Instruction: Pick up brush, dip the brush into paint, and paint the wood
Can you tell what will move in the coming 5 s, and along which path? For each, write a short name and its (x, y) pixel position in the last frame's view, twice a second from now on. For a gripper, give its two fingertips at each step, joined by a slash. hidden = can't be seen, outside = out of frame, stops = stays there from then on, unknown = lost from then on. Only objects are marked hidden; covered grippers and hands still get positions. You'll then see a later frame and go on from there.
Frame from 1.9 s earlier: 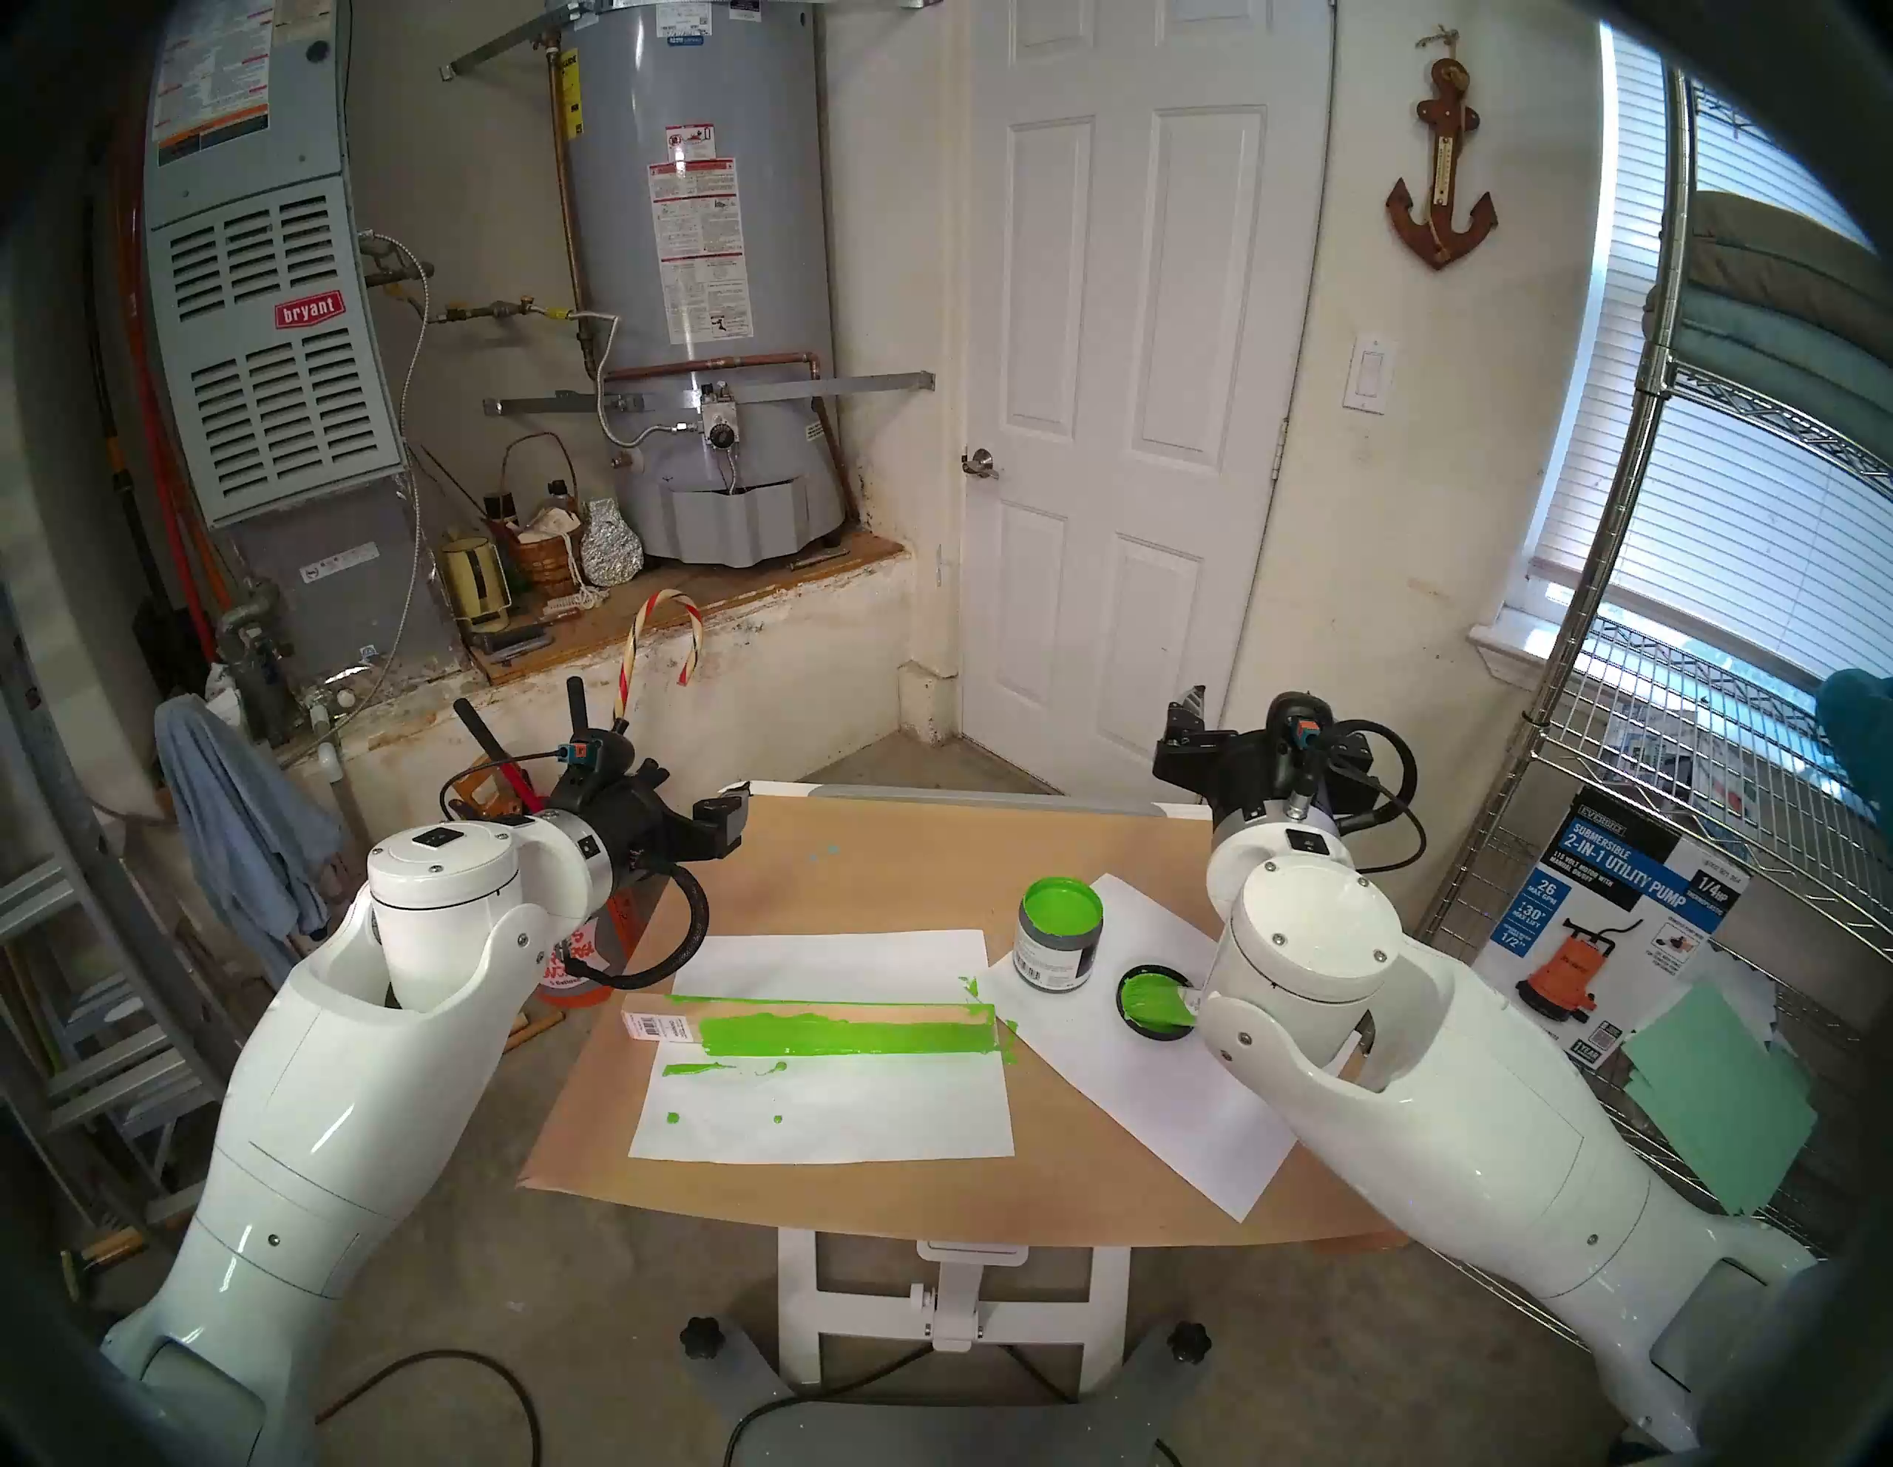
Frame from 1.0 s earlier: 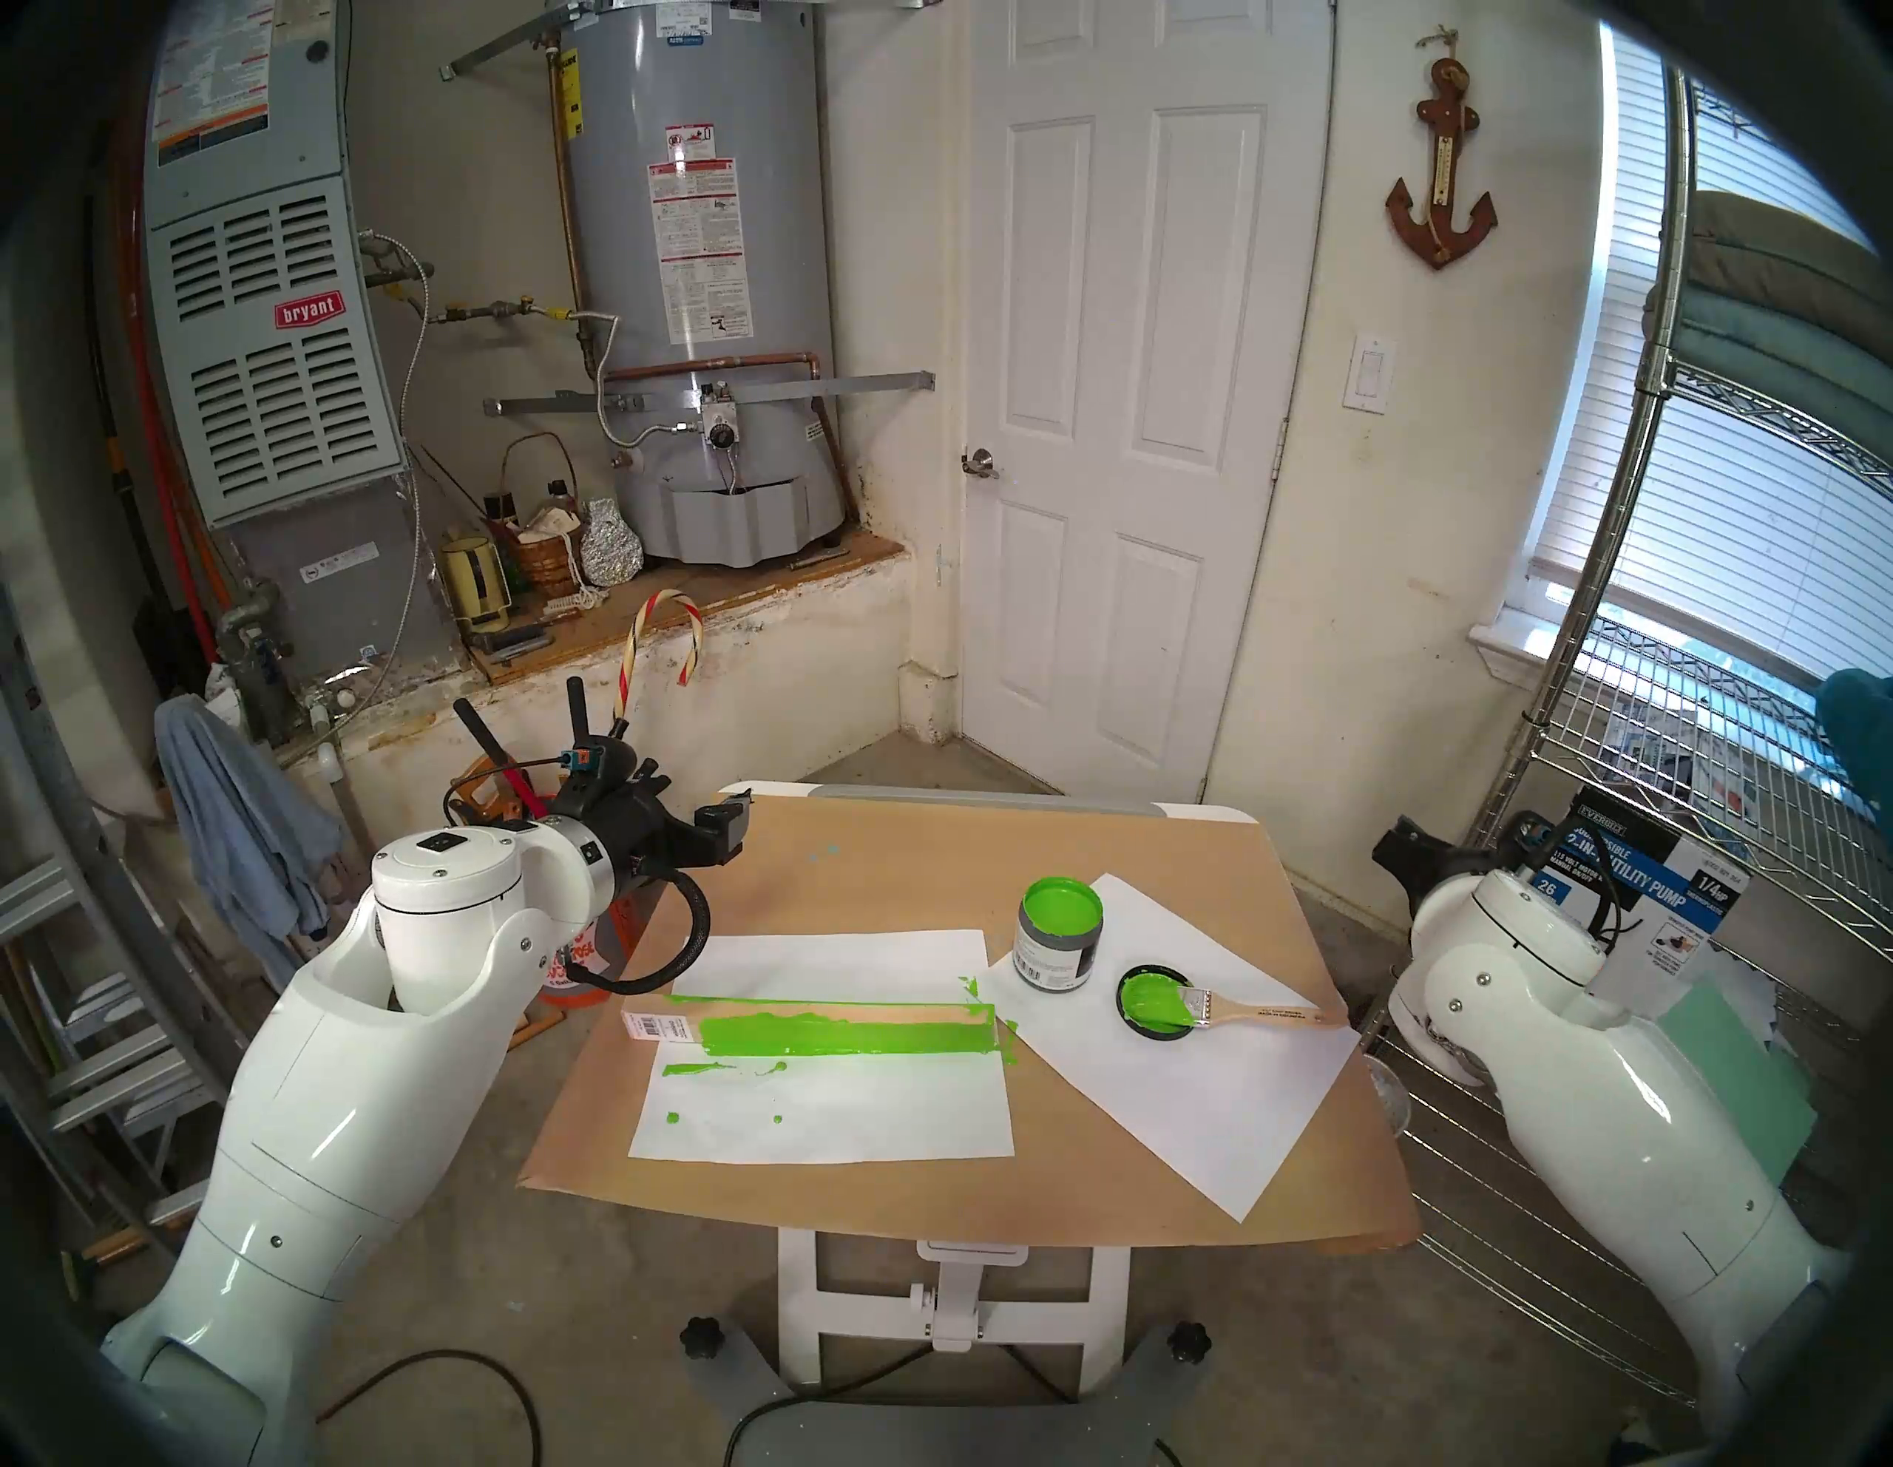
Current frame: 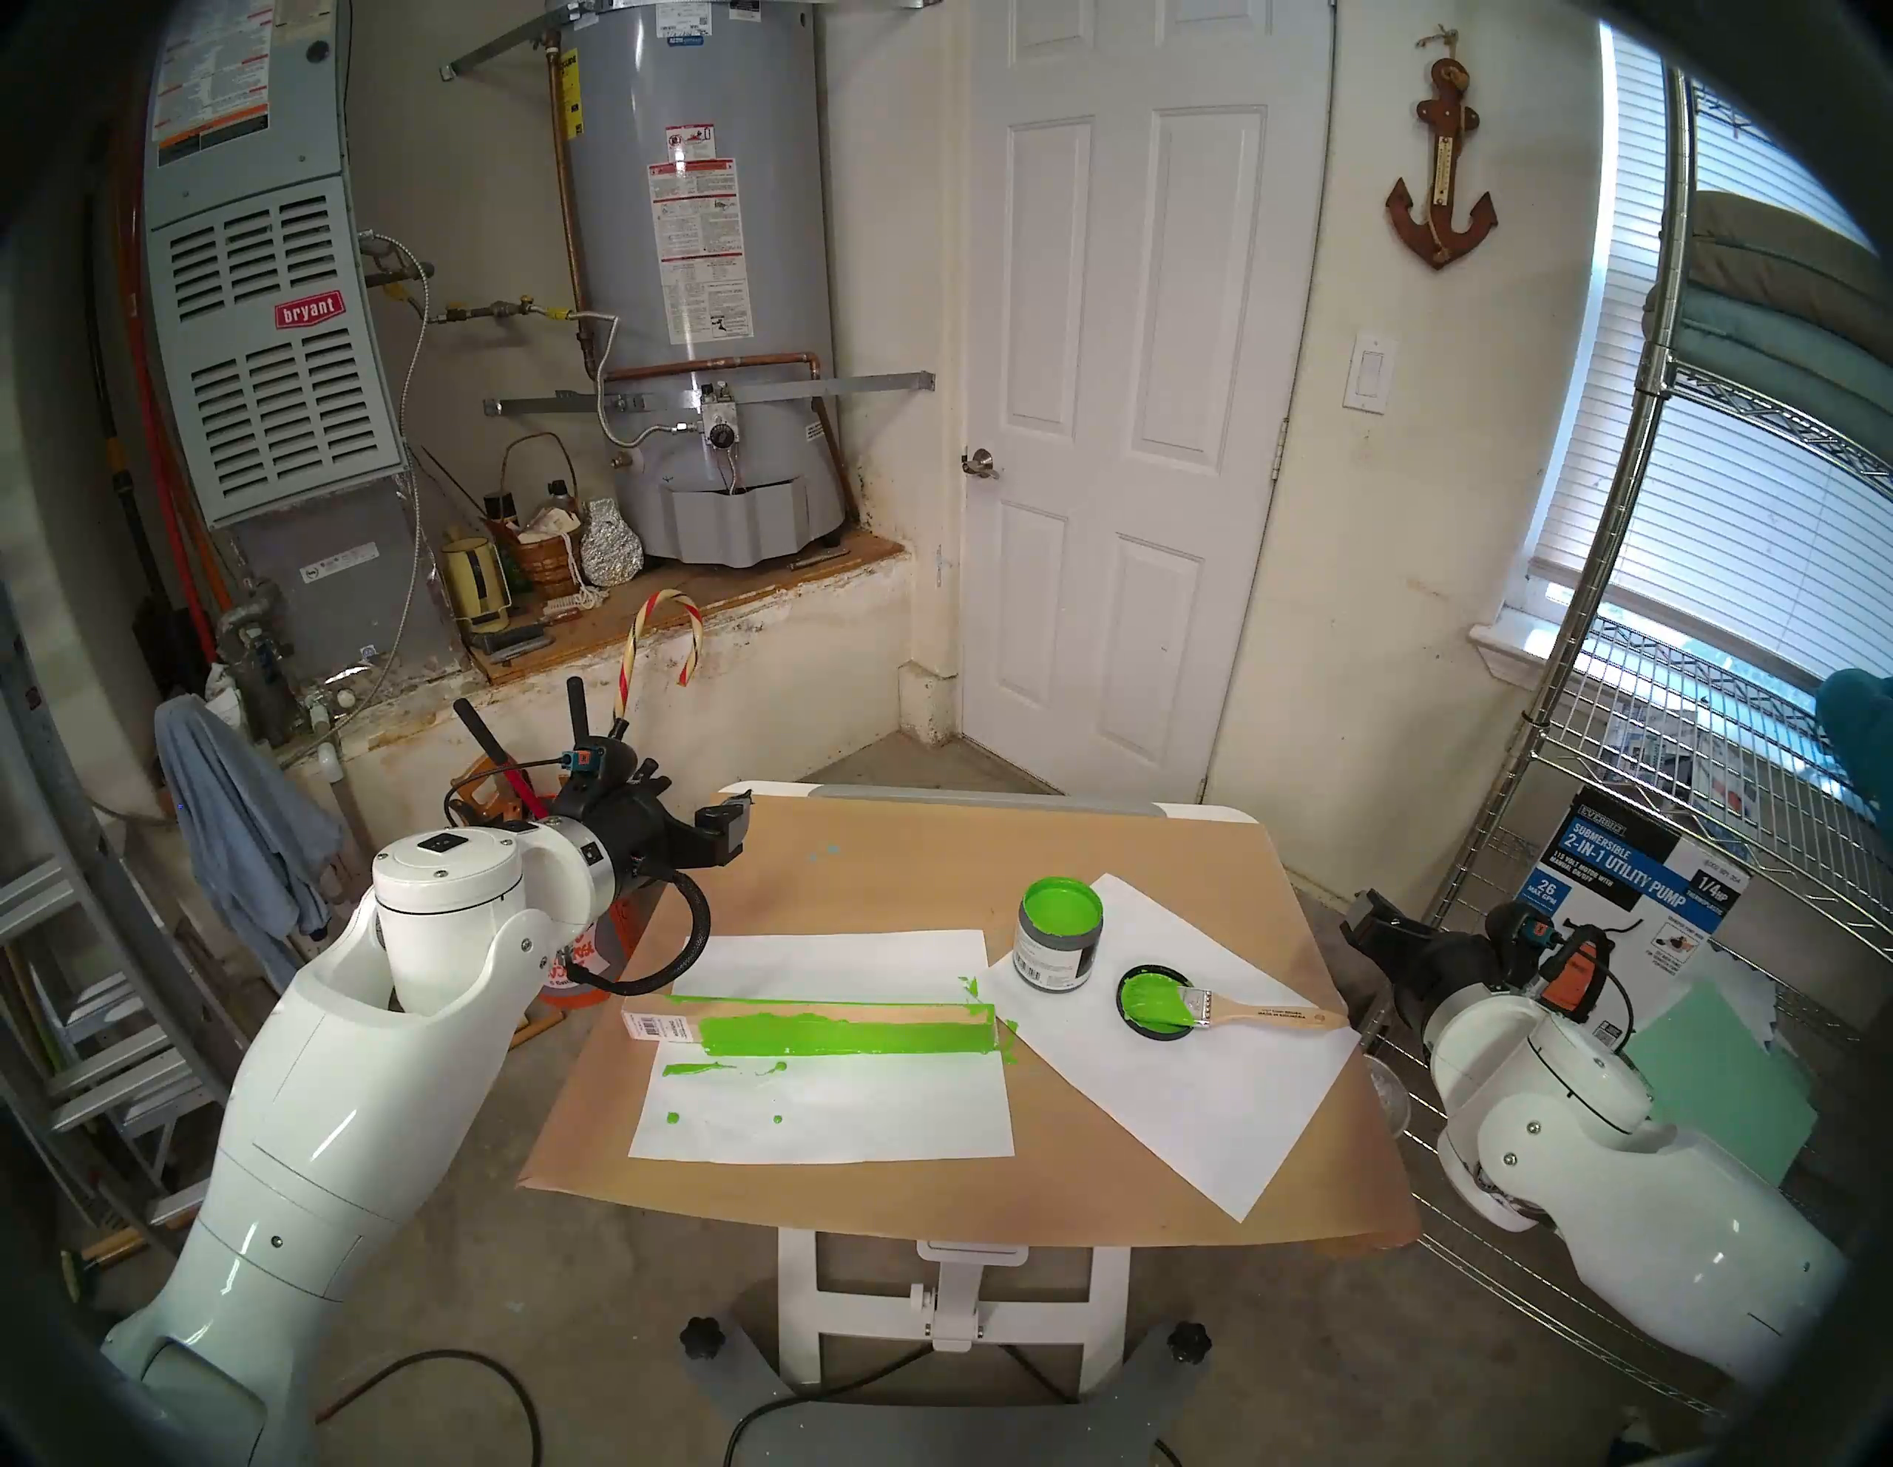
right gripper: (1364, 896)/(1426, 949) (1349, 888)/(1400, 947) (1371, 895)/(1408, 961) (1396, 923)/(1414, 992) (1402, 949)/(1407, 1019) (1408, 962)/(1407, 1028) (1368, 988)/(1377, 1051) (1332, 994)/(1348, 1058) (1311, 983)/(1328, 1050) (1293, 970)/(1310, 1038) (1275, 949)/(1296, 1029)

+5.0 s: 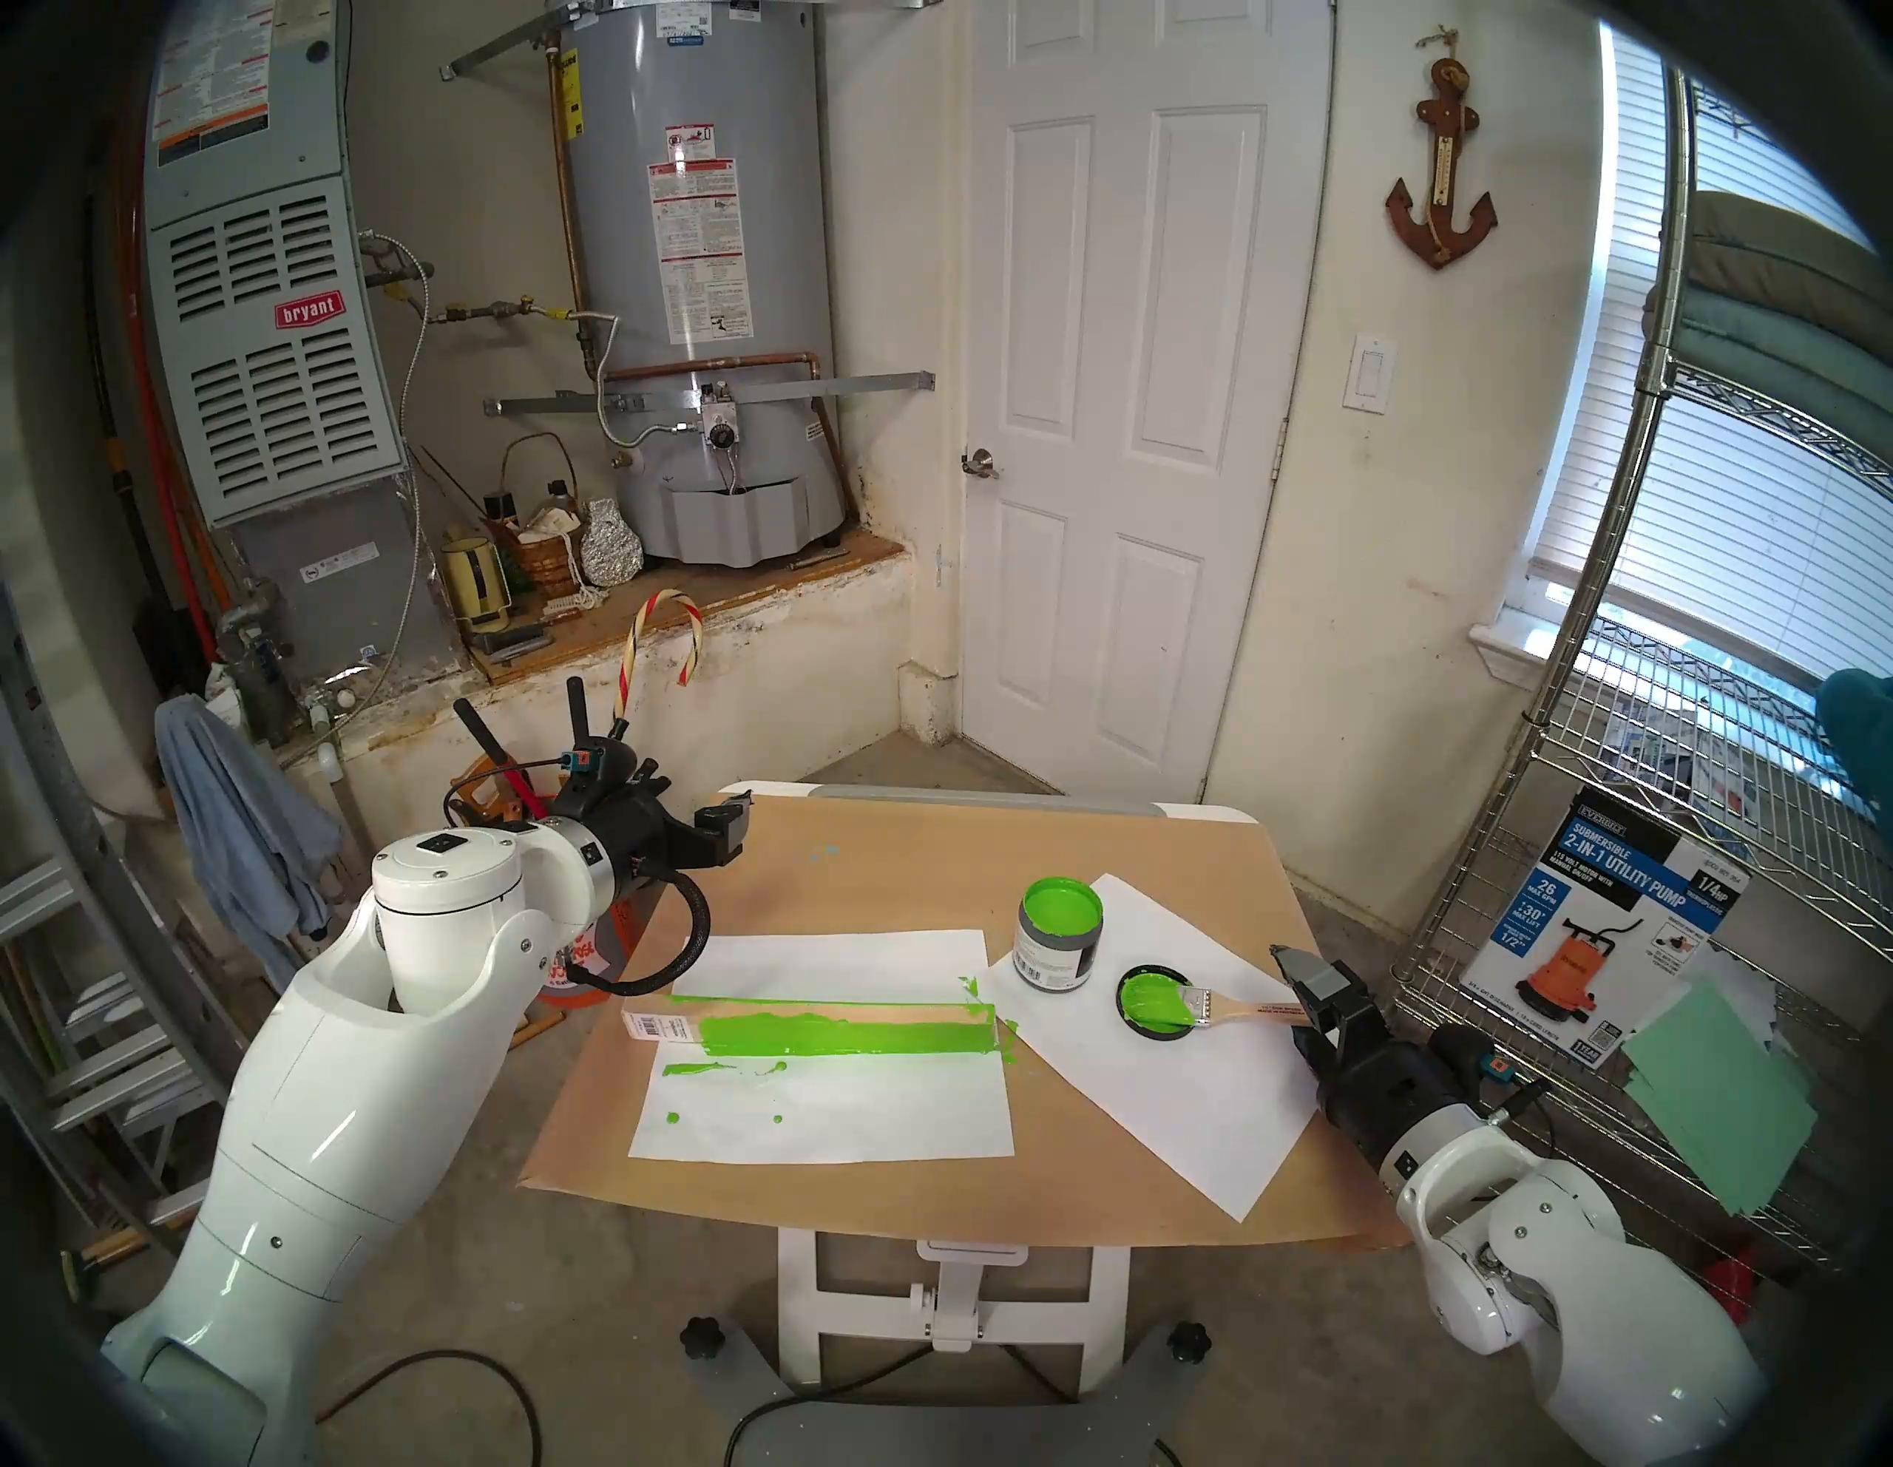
wooden-handled paintbrush: (1216, 1009) (1216, 1003) (1214, 997) (1227, 980) (1252, 970) (1269, 947) (1299, 844) (1328, 742) (1291, 738) (1209, 801) (1127, 864)
right gripper: (1275, 949)/(1296, 1029) (1275, 955)/(1293, 1020) (1275, 970)/(1287, 1008) (1293, 966)/(1300, 986) (1322, 957)/(1327, 975) (1339, 930)/(1344, 949) (1372, 824)/(1378, 843) (1406, 717)/(1412, 737) (1359, 706)/(1366, 726) (1258, 760)/(1265, 777) (1156, 813)/(1165, 828)

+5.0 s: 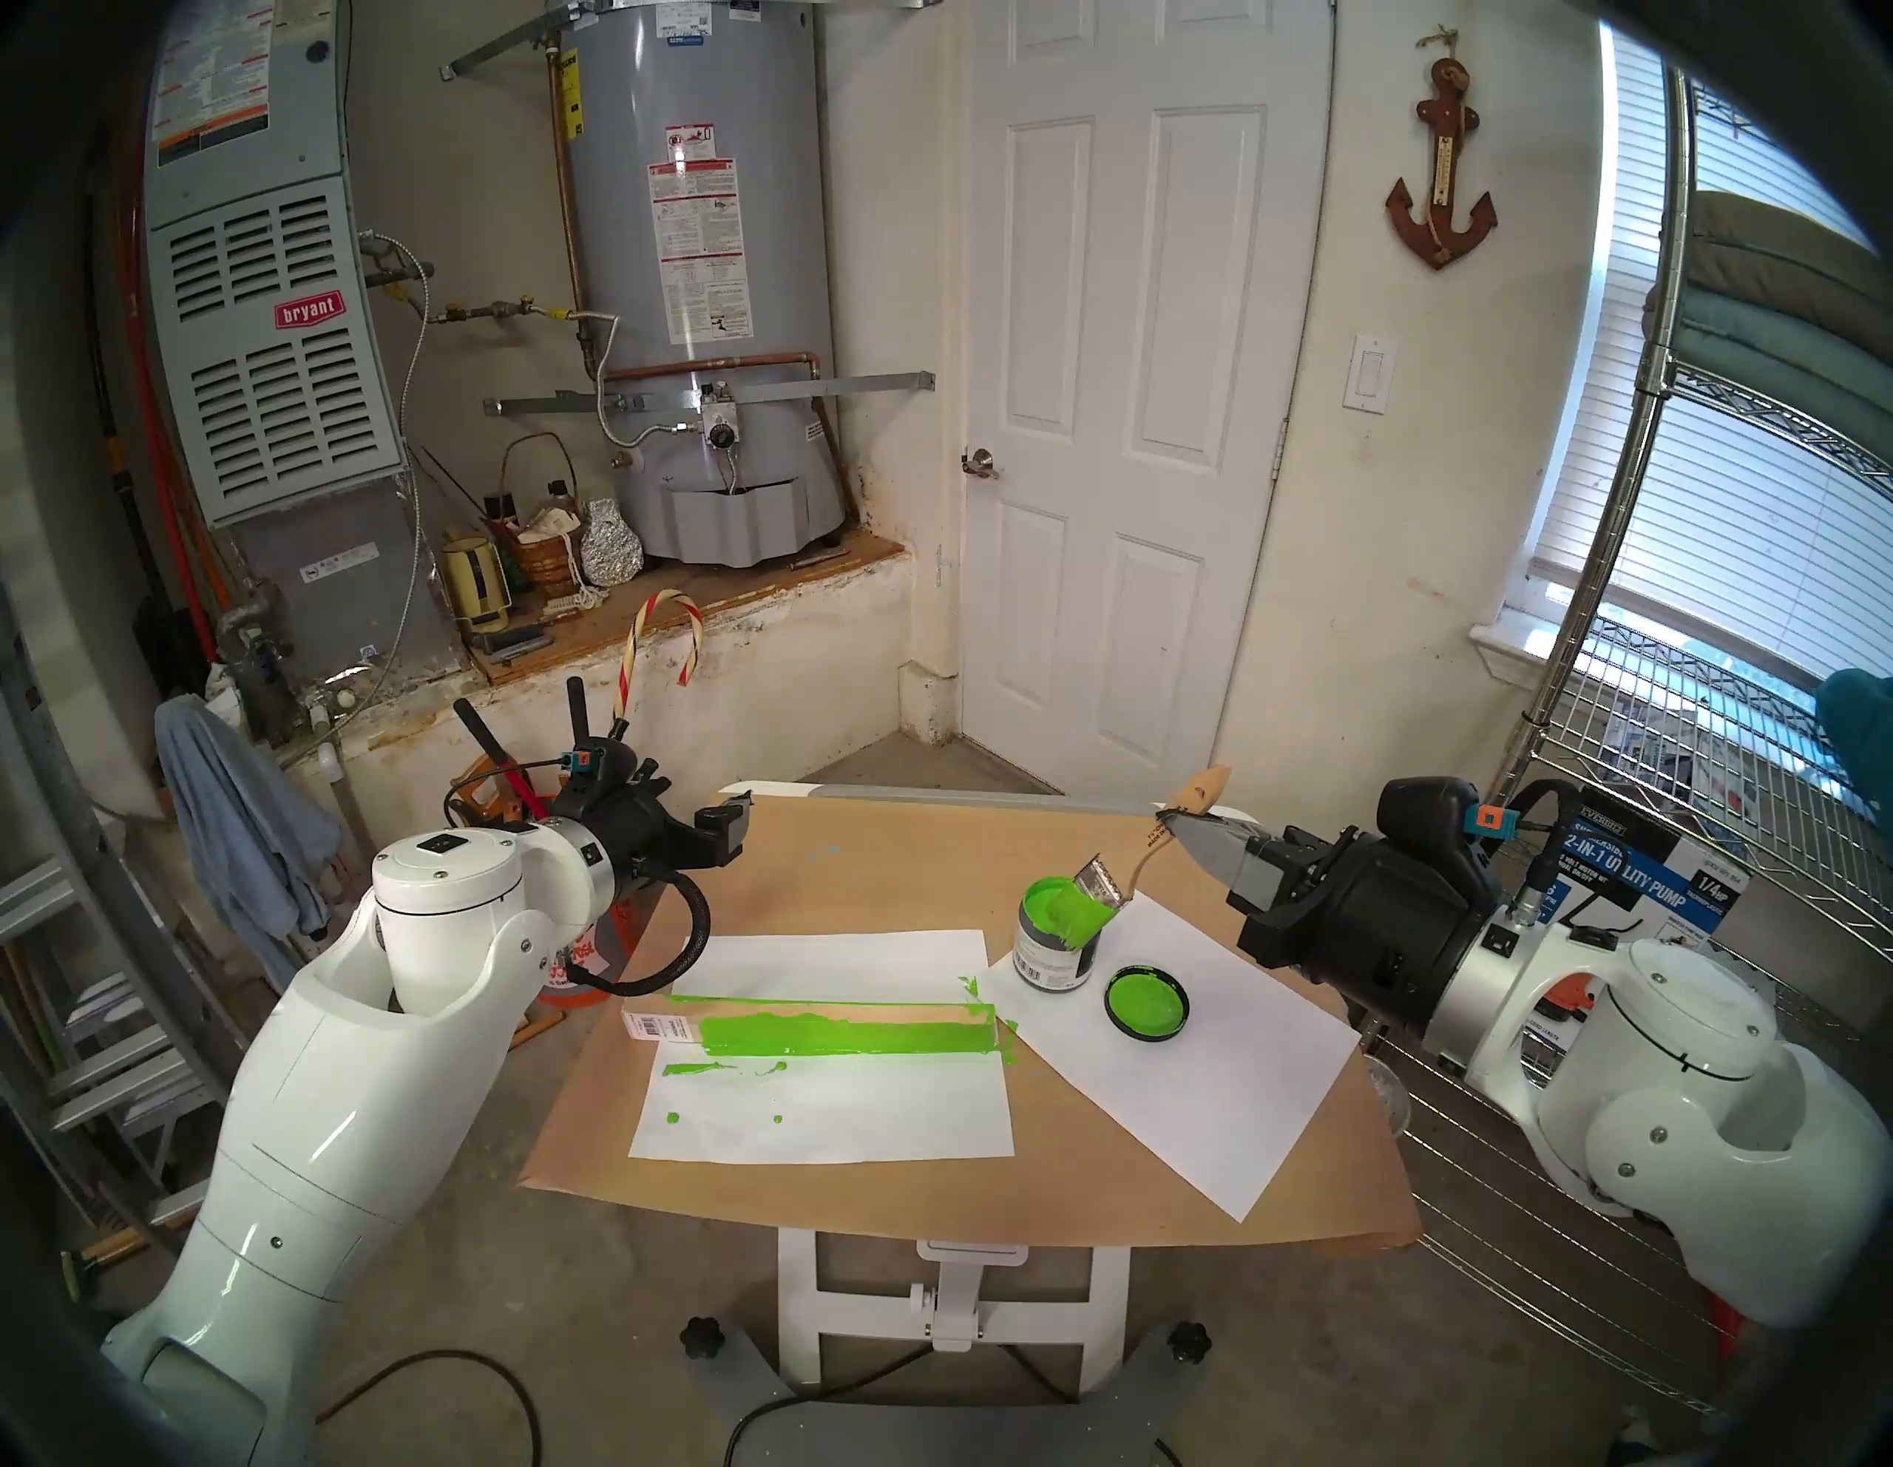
wooden-handled paintbrush: (1127, 864) (1102, 868) (1085, 848) (1082, 837) (1079, 807) (1081, 800) (1088, 824) (1083, 848) (1077, 871) (1073, 881) (1083, 867)
right gripper: (1156, 813)/(1165, 828) (1132, 818)/(1140, 834) (1113, 800)/(1119, 818) (1102, 790)/(1111, 808) (1097, 764)/(1106, 782) (1098, 757)/(1107, 774) (1105, 780)/(1114, 795) (1101, 807)/(1108, 822) (1091, 834)/(1097, 849) (1078, 845)/(1086, 859) (1097, 824)/(1105, 838)

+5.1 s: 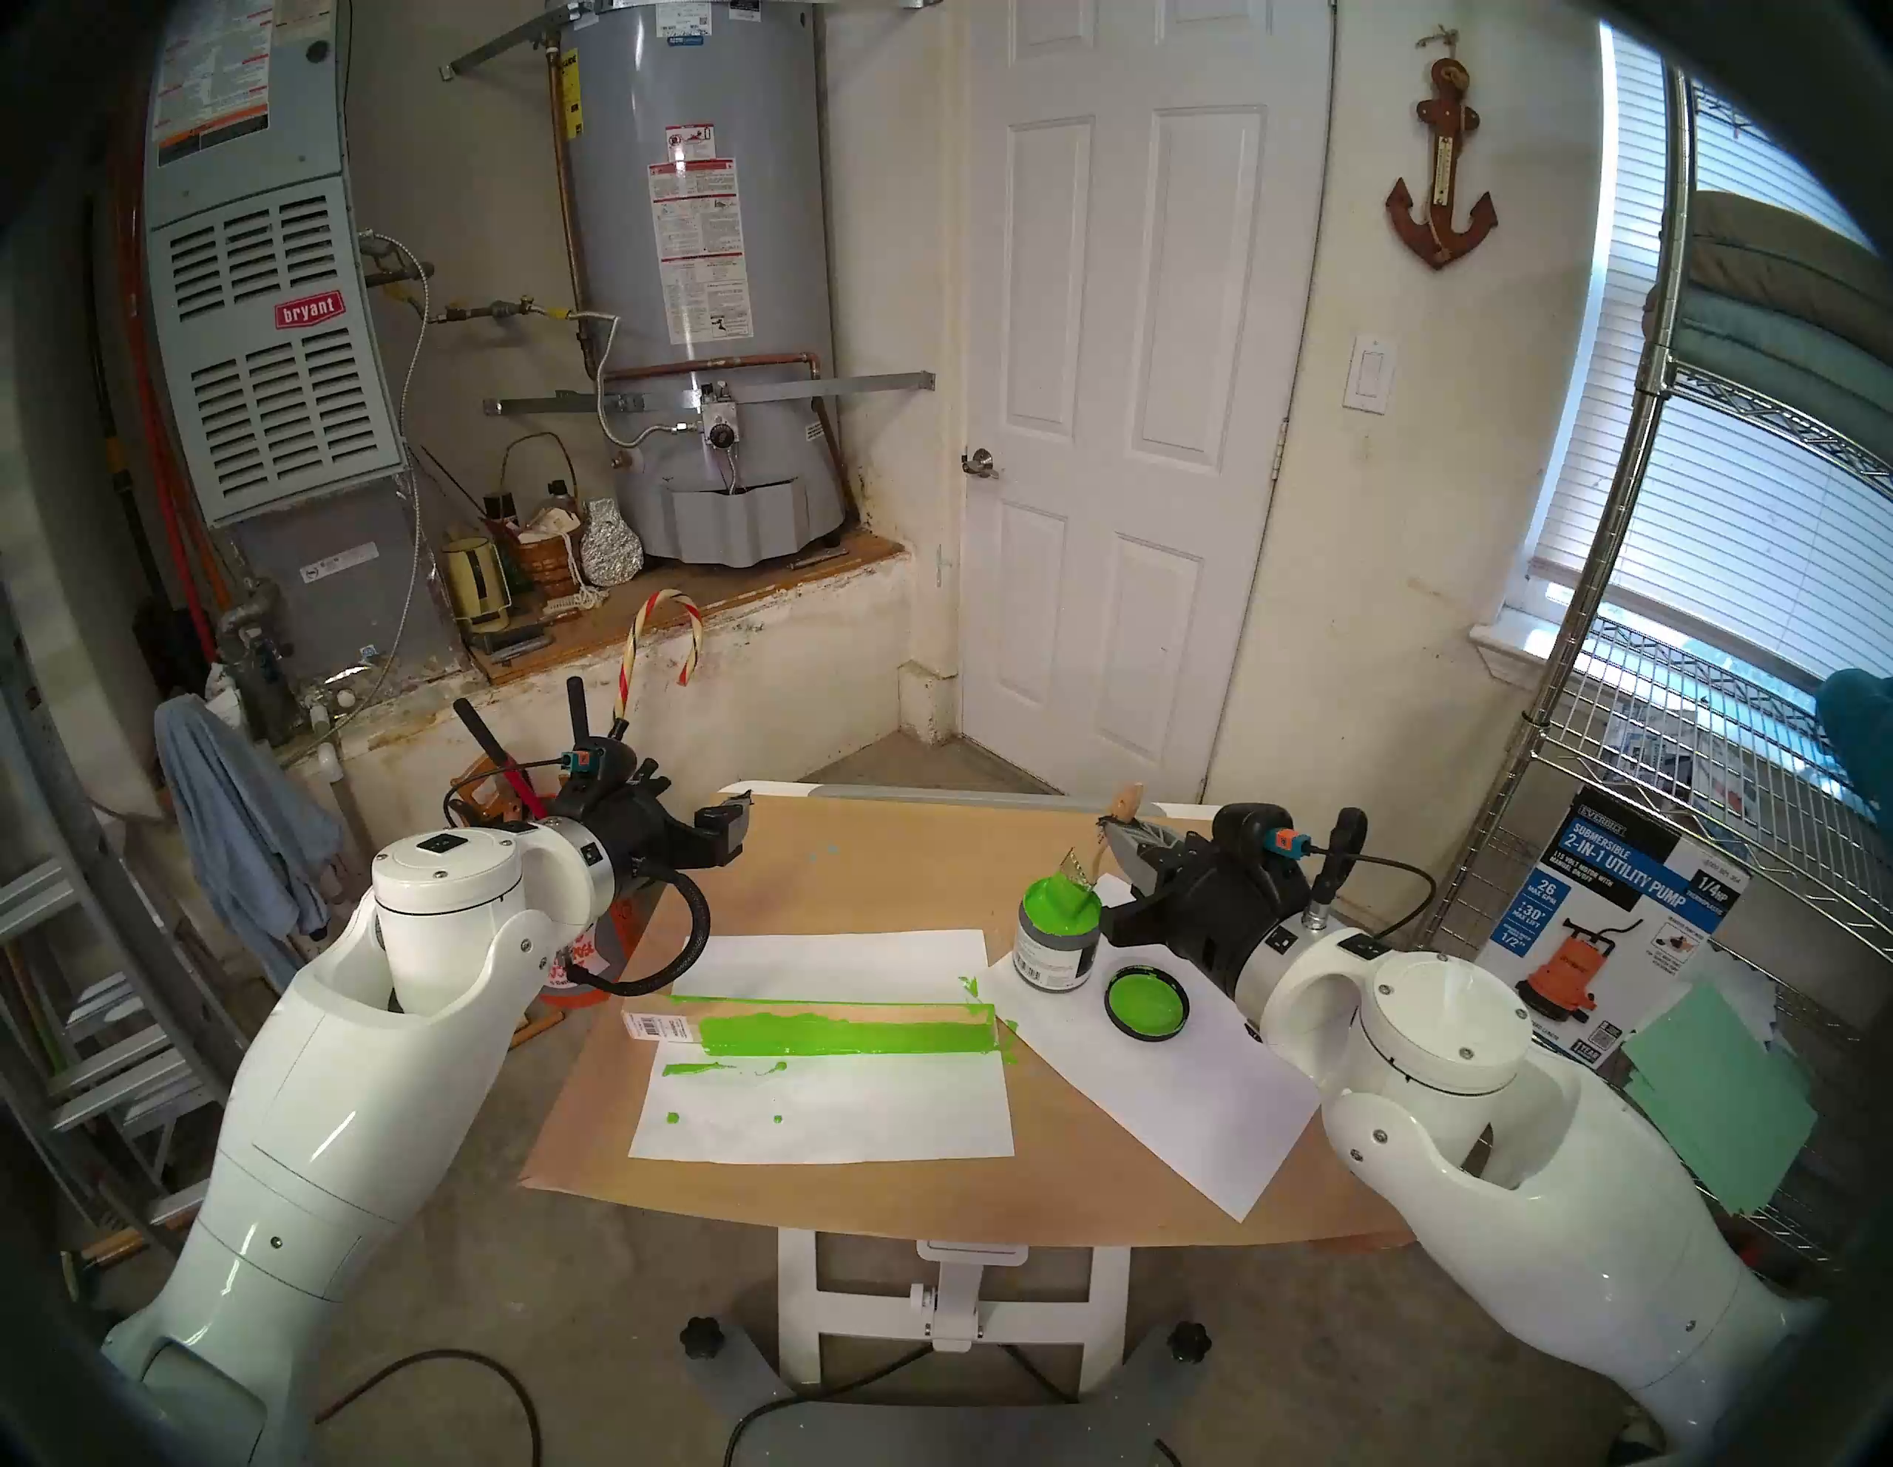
wooden-handled paintbrush: (1085, 864) (1092, 867) (1077, 876) (1077, 861) (1103, 833) (1130, 805) (1021, 867) (887, 967) (808, 988) (751, 979) (734, 991)
right gripper: (1100, 819)/(1109, 834) (1109, 822)/(1118, 837) (1085, 834)/(1094, 852) (1092, 816)/(1100, 834) (1131, 791)/(1140, 809) (1171, 766)/(1180, 784) (1071, 831)/(1080, 849) (938, 929)/(946, 949) (872, 943)/(879, 964) (808, 940)/(816, 958) (787, 952)/(793, 970)

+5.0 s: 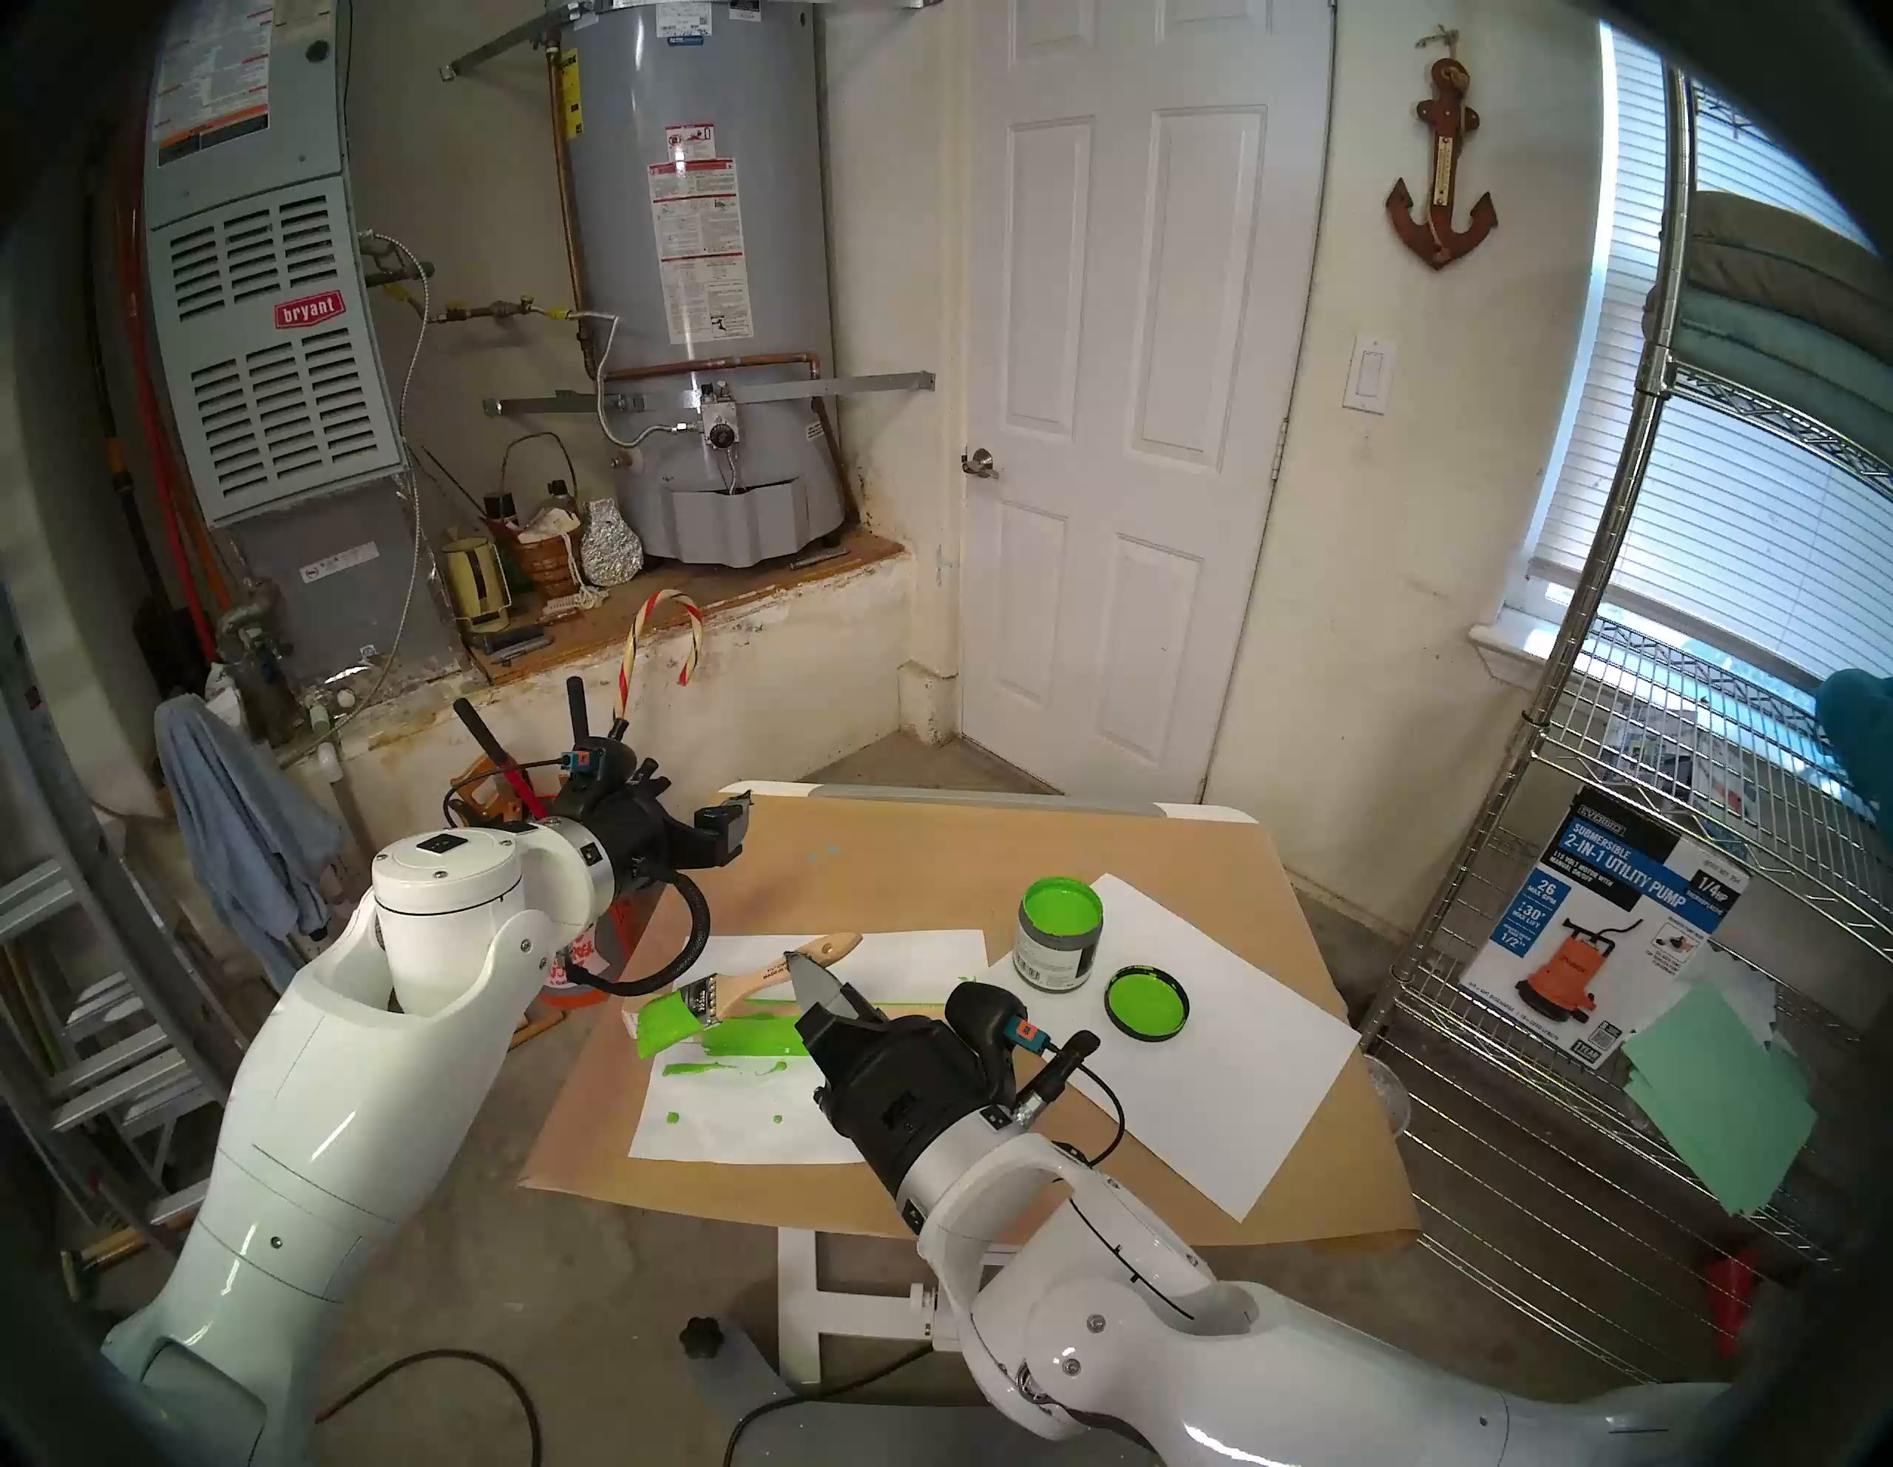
left gripper: (745, 793)/(624, 733) (691, 803)/(570, 747) (637, 812)/(516, 761) (615, 816)/(494, 766) stops

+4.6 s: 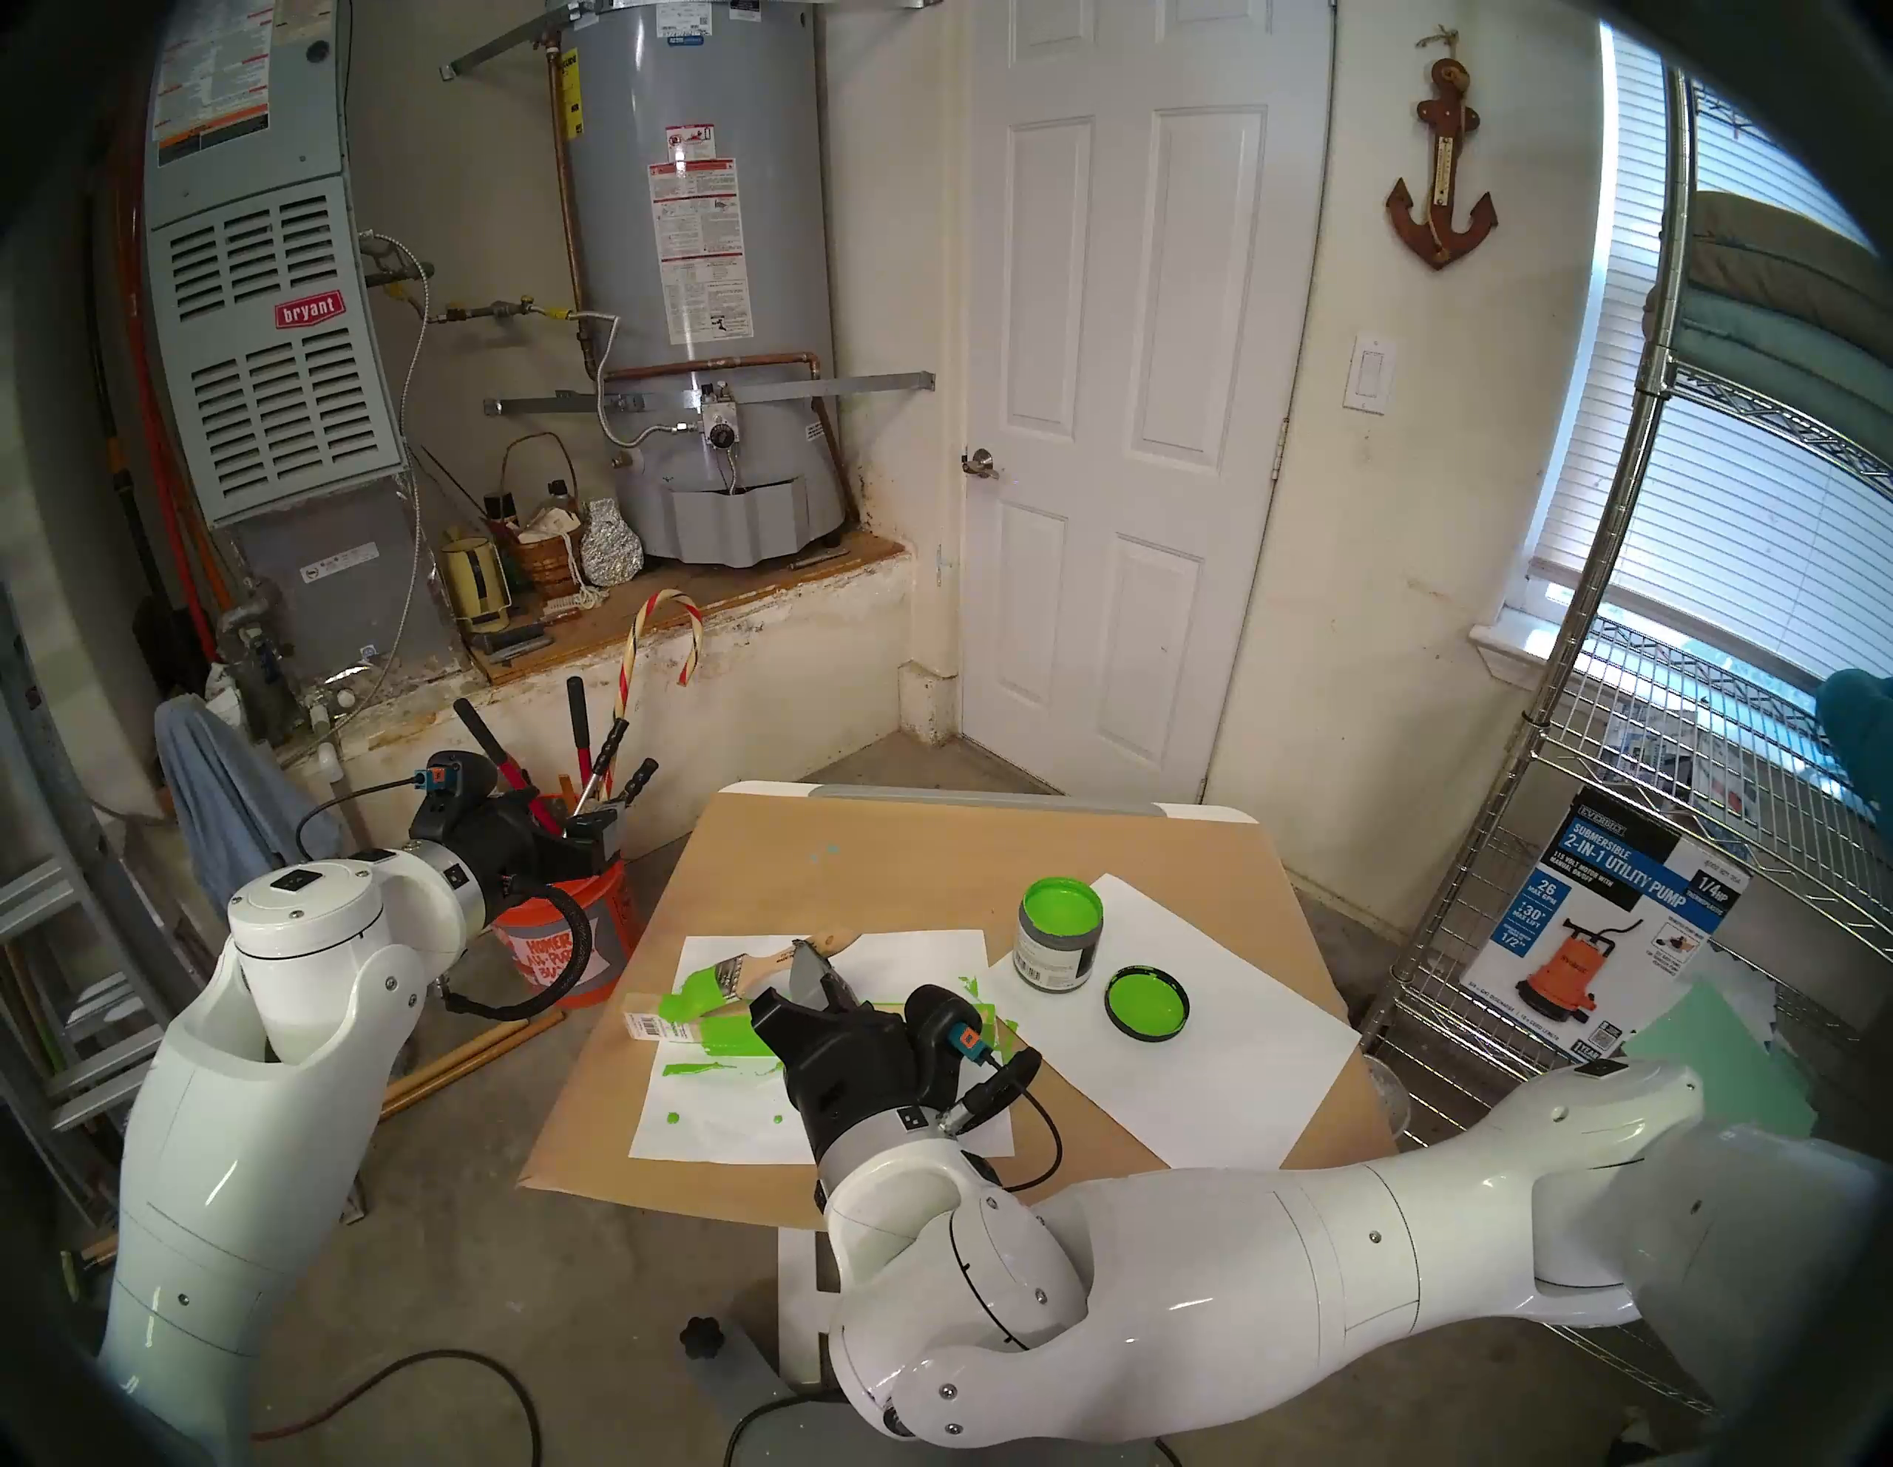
wooden-handled paintbrush: (751, 976) (763, 980) (775, 984) (794, 988) (842, 988) (890, 993) (933, 1000) (971, 1004) (1008, 1007) (1044, 1010) (1078, 1019)
right gripper: (796, 943)/(799, 964) (809, 948)/(812, 968) (823, 952)/(826, 973) (843, 955)/(846, 976) (887, 955)/(890, 976) (934, 965)/(937, 986) (977, 977)/(980, 998) (1018, 984)/(1021, 1005) (1059, 988)/(1061, 1009) (1099, 992)/(1102, 1013) (1129, 997)/(1132, 1018)

